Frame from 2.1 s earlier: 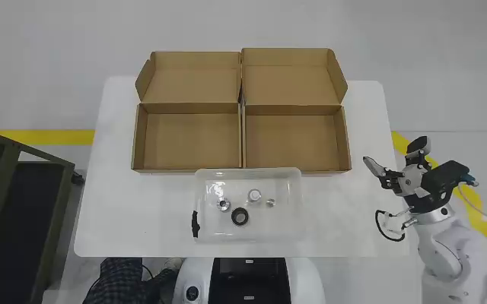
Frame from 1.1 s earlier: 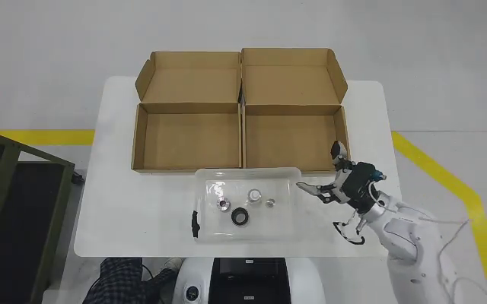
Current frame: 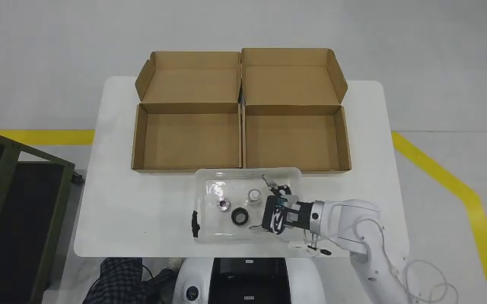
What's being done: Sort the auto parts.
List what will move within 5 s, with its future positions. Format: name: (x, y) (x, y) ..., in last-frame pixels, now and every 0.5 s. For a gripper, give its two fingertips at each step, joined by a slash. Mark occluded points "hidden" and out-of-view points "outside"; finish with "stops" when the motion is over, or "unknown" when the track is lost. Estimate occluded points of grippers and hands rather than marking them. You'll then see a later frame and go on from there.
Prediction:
white plastic bottle: (254, 197) (254, 197) (255, 196) (256, 194) (255, 181) (265, 153) (278, 138) (283, 133) (276, 135) (257, 143) (255, 141)
robot's right gripper: (250, 232)/(261, 179) (248, 229)/(260, 179) (246, 211)/(252, 189) (248, 203)/(252, 188) (244, 193)/(250, 174) (255, 162)/(266, 139) (269, 156)/(280, 127) (282, 145)/(295, 116) (266, 149)/(277, 122) (244, 154)/(252, 134) (246, 148)/(255, 133)

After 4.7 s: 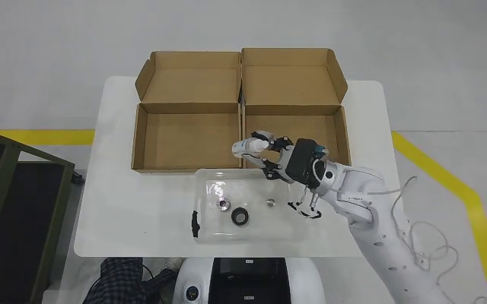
white plastic bottle: (250, 147) (258, 138) stops
robot's right gripper: (242, 155)/(250, 137) (251, 141)/(259, 127) (252, 136)/(260, 125) (253, 135)/(261, 125) (251, 138)/(263, 124) (252, 138)/(275, 108) (251, 155)/(276, 109) (253, 197)/(268, 148) (258, 218)/(267, 172) (263, 217)/(270, 181) (267, 214)/(272, 186)

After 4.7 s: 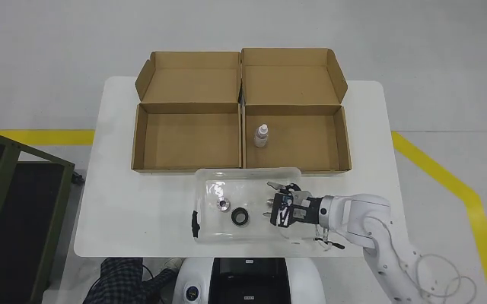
small vial with silver cap: (270, 203) (270, 203) hidden hidden hidden (259, 187) (248, 177) (243, 149) (256, 136) (264, 131) (262, 134)
robot's right gripper: (264, 218)/(270, 183) (269, 213)/(273, 186) (270, 213)/(273, 189) (270, 211)/(272, 192) (269, 203)/(269, 199) (261, 193)/(262, 188) (244, 181)/(245, 176) (240, 153)/(242, 147) (261, 140)/(263, 133) (267, 137)/(269, 130) (269, 140)/(270, 133)

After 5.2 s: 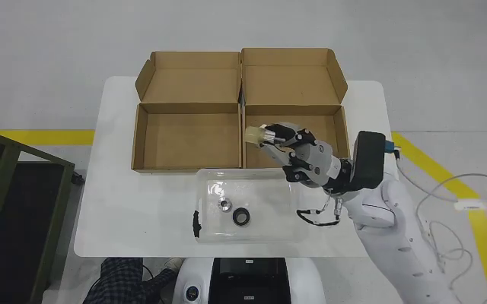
small vial with silver cap: (260, 136) (260, 139) (265, 141) (271, 143) (277, 146) (277, 141) stops
robot's right gripper: (263, 142)/(265, 135) (257, 146)/(259, 140) (279, 140)/(281, 136) (279, 140)/(281, 137) (276, 143)/(277, 140) (274, 140)/(276, 137) (271, 146)/(280, 128) (279, 139)/(291, 116) (268, 185)/(275, 152) (254, 220)/(256, 185) (250, 228)/(250, 196)

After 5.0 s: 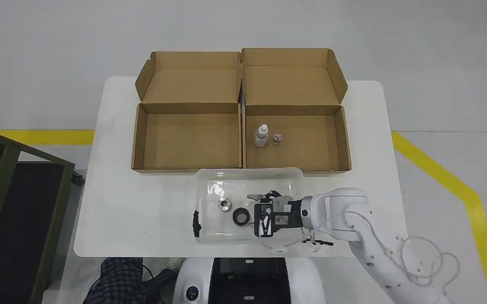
black cylindrical bushing: (241, 217) (241, 217) (241, 217) (242, 217) (244, 206) (247, 189) (248, 170) (249, 157) (251, 154) (247, 153) (225, 159)
robot's right gripper: (250, 228)/(250, 196) (246, 235)/(245, 199) (240, 233)/(240, 201) (238, 228)/(237, 208) (241, 220)/(241, 198) (242, 202)/(245, 179) (242, 185)/(247, 158) (242, 173)/(248, 144) (243, 171)/(250, 141) (241, 170)/(248, 138) (217, 177)/(220, 149)

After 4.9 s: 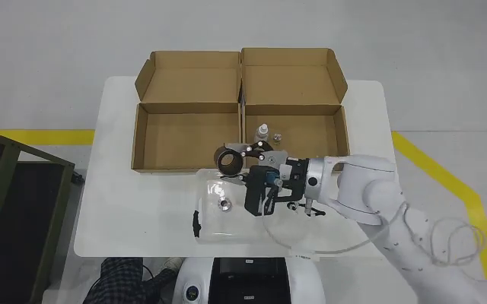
black cylindrical bushing: (228, 161) (211, 153) (215, 147) (218, 148) (222, 149) stops
robot's right gripper: (222, 177)/(226, 149) (205, 167)/(208, 141) (209, 160)/(213, 138) (212, 158)/(216, 139) (215, 157)/(219, 139) (216, 158)/(221, 137) (213, 153)/(217, 129) (209, 171)/(211, 140) (218, 212)/(217, 179) (220, 219)/(219, 191) (221, 220)/(220, 193)

